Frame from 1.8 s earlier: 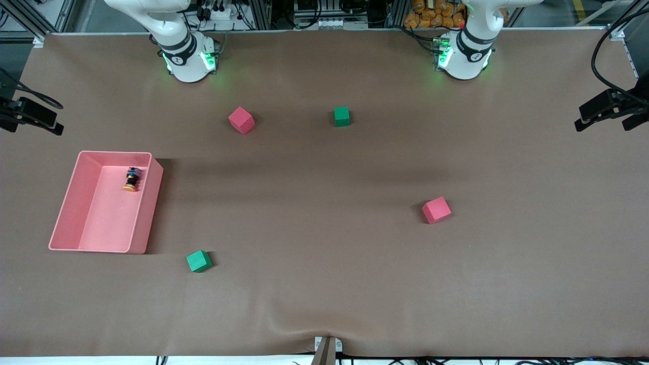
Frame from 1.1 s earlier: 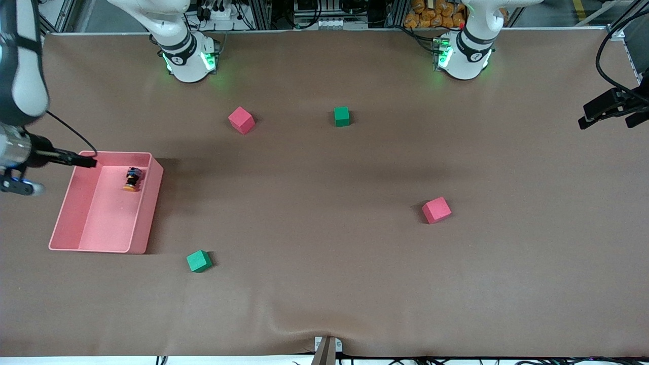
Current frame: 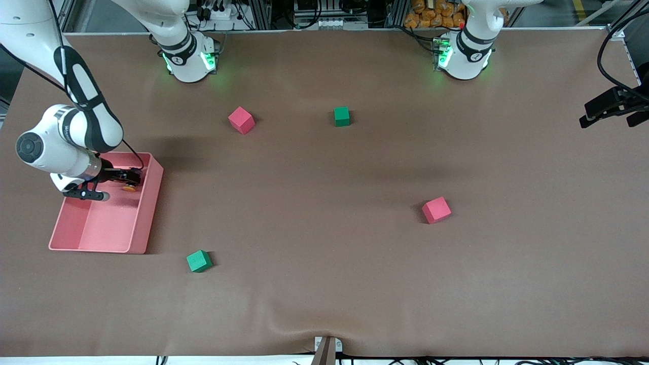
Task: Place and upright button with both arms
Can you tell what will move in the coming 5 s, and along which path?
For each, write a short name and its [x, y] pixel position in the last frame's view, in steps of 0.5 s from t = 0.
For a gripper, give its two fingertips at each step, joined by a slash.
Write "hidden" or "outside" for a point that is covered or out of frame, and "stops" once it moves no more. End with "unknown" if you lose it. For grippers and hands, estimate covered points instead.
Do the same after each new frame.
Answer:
black push button with orange cap: [132, 179] [132, 179] [132, 179] [131, 179] [131, 179] [127, 180] [125, 185] [204, 189] [271, 193] [319, 196] [338, 195]
robot's right gripper: [113, 180]/[137, 182] [123, 179]/[147, 180] [124, 179]/[148, 180] [123, 178]/[145, 180] [130, 179]/[138, 180] [125, 179]/[133, 179] [124, 184]/[134, 183] [193, 193]/[203, 191] [276, 197]/[286, 196] [313, 201]/[322, 200] [335, 195]/[345, 194]

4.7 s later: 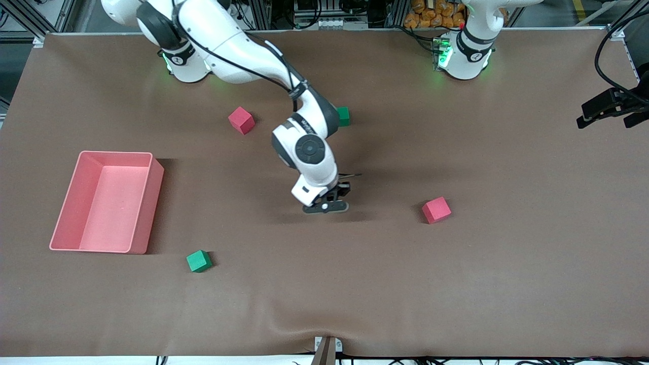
robot's left gripper: [580, 125]/[624, 123] [579, 125]/[623, 124] [565, 129]/[607, 129] [509, 144]/[547, 143] [454, 165]/[490, 163] [399, 175]/[433, 174] [362, 190]/[392, 187] [337, 197]/[365, 193] [332, 198]/[358, 195] [326, 194]/[351, 192] [329, 194]/[350, 192]
robot's right gripper: [326, 199]/[335, 198] [331, 197]/[346, 194] [319, 201]/[346, 198] [267, 210]/[298, 210] [212, 205]/[244, 205] [158, 187]/[190, 188] [90, 162]/[123, 166] [52, 143]/[91, 144] [33, 136]/[75, 137] [36, 132]/[77, 133] [37, 132]/[78, 132]

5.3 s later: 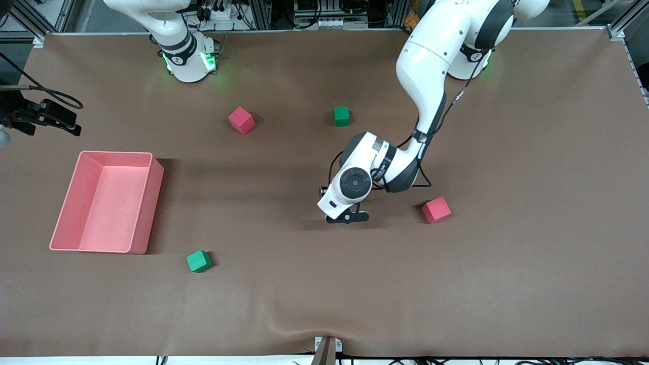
robot's left gripper: [329, 193]/[349, 192] [333, 194]/[349, 193] [334, 194]/[349, 193] [337, 193]/[346, 193] [333, 196]/[343, 195] [327, 195]/[337, 192] [317, 192]/[326, 188] [313, 188]/[322, 183] [318, 186]/[326, 180] [318, 185]/[326, 180] [325, 188]/[333, 183]
robot's right gripper: [37, 132]/[79, 132] [38, 132]/[80, 132] [39, 132]/[81, 132] [40, 132]/[81, 132] [40, 132]/[82, 132] [40, 132]/[82, 132] [40, 132]/[82, 132] [39, 134]/[81, 134] [41, 135]/[82, 135] [59, 145]/[99, 144] [67, 154]/[106, 153]

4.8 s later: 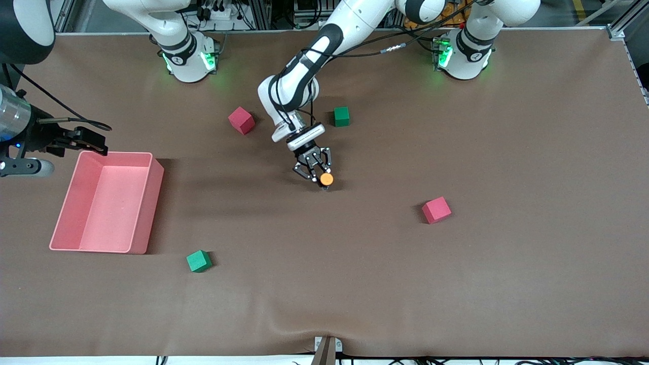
robot's left gripper: [322, 187]/[330, 182] [327, 189]/[334, 184] [328, 189]/[335, 184] [325, 191]/[338, 182] [314, 185]/[335, 172] [307, 171]/[329, 158] [301, 162]/[325, 147] [324, 183]/[352, 168] [375, 208]/[408, 195] [433, 226]/[471, 218] [491, 202]/[530, 199]
robot's right gripper: [66, 153]/[105, 152] [67, 154]/[106, 153] [67, 154]/[106, 153] [67, 154]/[106, 153] [67, 154]/[106, 153] [69, 155]/[107, 153] [62, 153]/[101, 152] [43, 129]/[84, 128] [28, 124]/[71, 124] stops

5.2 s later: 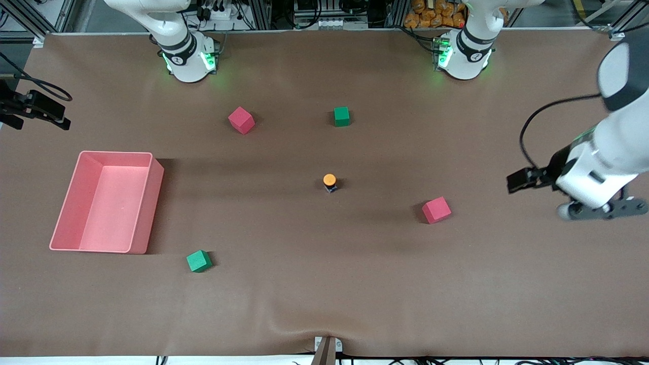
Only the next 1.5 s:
robot's left gripper: [511, 189]/[552, 185] [539, 132]/[580, 129] [560, 125]/[602, 123] [561, 125]/[603, 125]

